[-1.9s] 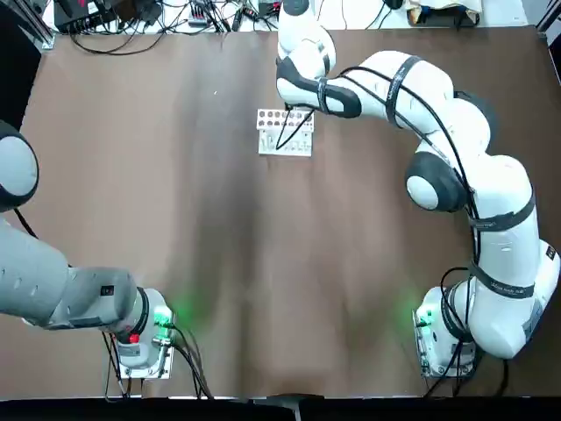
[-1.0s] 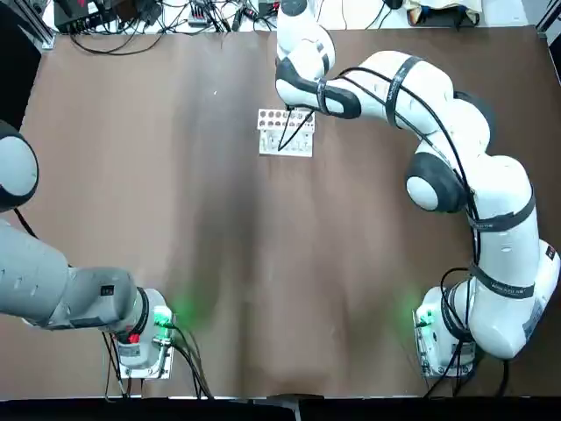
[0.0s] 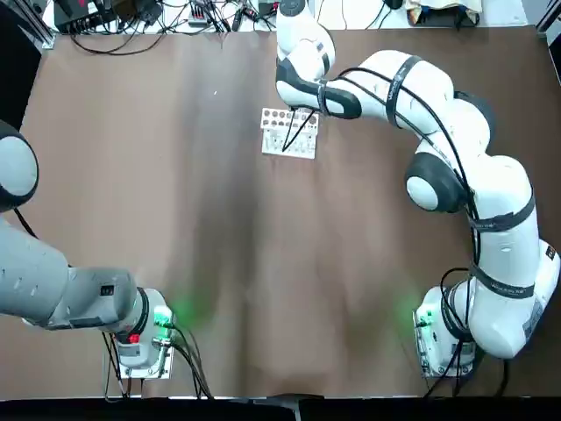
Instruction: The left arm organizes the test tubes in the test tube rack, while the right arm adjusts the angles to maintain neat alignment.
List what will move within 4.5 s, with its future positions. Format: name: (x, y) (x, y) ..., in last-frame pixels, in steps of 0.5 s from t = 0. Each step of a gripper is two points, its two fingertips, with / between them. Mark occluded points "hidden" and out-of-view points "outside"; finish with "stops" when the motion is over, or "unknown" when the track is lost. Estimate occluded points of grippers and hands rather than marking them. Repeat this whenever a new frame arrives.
right gripper: (291, 104)/(294, 111) (292, 104)/(295, 111) (292, 103)/(295, 111) (290, 100)/(294, 111) (288, 95)/(294, 108) (291, 80)/(298, 95) (312, 48)/(323, 63) (365, 29)/(379, 38) (416, 24)/(430, 27) outside

